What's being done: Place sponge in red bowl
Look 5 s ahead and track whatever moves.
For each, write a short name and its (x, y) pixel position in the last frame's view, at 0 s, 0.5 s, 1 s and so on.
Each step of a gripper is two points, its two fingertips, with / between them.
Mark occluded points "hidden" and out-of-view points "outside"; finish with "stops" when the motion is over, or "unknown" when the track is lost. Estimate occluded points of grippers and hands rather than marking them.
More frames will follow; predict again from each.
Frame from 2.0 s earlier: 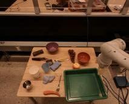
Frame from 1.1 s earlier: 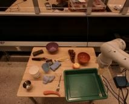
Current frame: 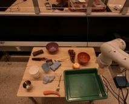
robot's right gripper: (99, 74)/(96, 62) (99, 74)/(96, 62) (97, 72)/(94, 60) (85, 66)/(80, 54) (77, 65)/(70, 53) (77, 64)/(71, 53) (75, 58)/(67, 49) (67, 58)/(59, 51) (64, 64)/(55, 58) (61, 66)/(52, 61) (61, 66)/(52, 61)

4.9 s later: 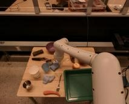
blue sponge: (55, 66) (55, 66) (55, 66) (55, 67) (57, 63) (61, 58) (65, 54) (68, 54) (72, 53) (76, 55) (78, 55)
robot's right gripper: (61, 66)/(52, 61) (60, 66)/(52, 62) (60, 67)/(51, 62) (58, 67)/(53, 64) (57, 64)/(55, 63) (65, 54)/(63, 52) (66, 53)/(64, 51) (69, 52)/(68, 50) (74, 52)/(73, 51) (78, 54)/(77, 52) (82, 55)/(81, 53)

